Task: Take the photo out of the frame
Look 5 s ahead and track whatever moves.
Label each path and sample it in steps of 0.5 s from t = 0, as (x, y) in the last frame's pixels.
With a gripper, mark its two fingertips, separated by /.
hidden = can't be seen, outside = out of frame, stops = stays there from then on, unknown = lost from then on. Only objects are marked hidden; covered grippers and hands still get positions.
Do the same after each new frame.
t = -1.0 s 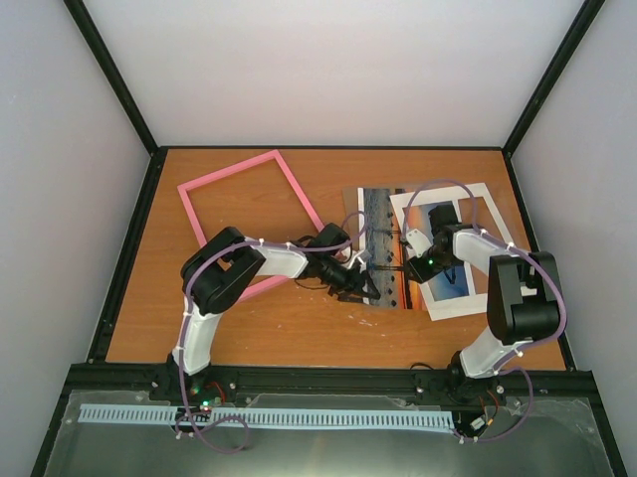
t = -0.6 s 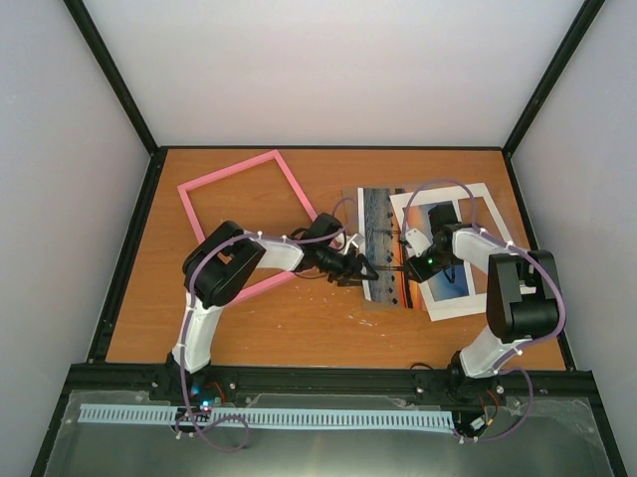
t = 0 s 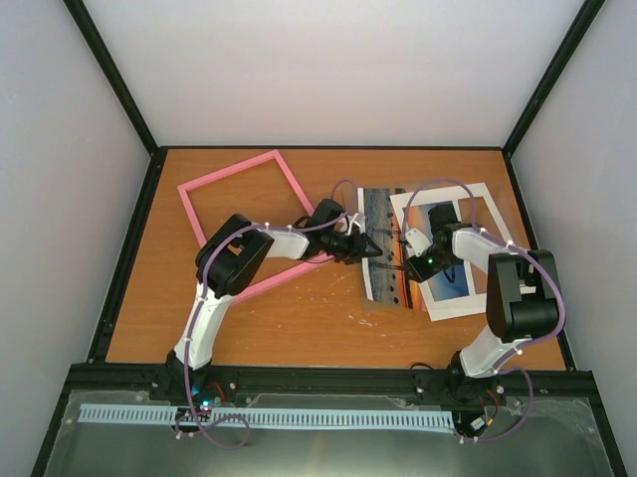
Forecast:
sunset photo print: (414, 248) (409, 246) (393, 235) (354, 198) (347, 168) (355, 192) (381, 217) (390, 235) (393, 246) (398, 247) (406, 246)
robot's left gripper: (372, 257)/(380, 253) (376, 246)/(378, 246) (363, 221)/(363, 221) (317, 203)/(317, 203) (335, 159)/(335, 159) (332, 198)/(332, 198) (354, 219)/(354, 219) (360, 240)/(360, 240) (359, 249)/(361, 248) (352, 255)/(360, 250) (367, 241)/(376, 238)
robot's right gripper: (406, 277)/(414, 272) (406, 277)/(414, 272) (420, 262)/(432, 257) (420, 251)/(435, 245) (426, 244)/(441, 239) (414, 247)/(427, 240) (411, 249)/(423, 242) stops

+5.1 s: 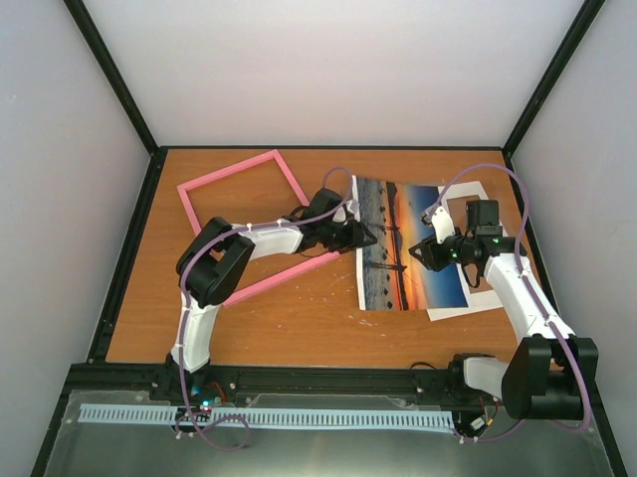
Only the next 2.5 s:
robot's left gripper: (364, 244)/(375, 241) (352, 246)/(365, 244) (308, 214)/(327, 216) (242, 220)/(275, 223) (215, 216)/(251, 209) (206, 212)/(243, 203)
robot's right gripper: (410, 251)/(422, 244) (410, 252)/(422, 244) (414, 242)/(429, 233) (425, 225)/(449, 219) (437, 211)/(479, 205) (436, 214)/(477, 211)

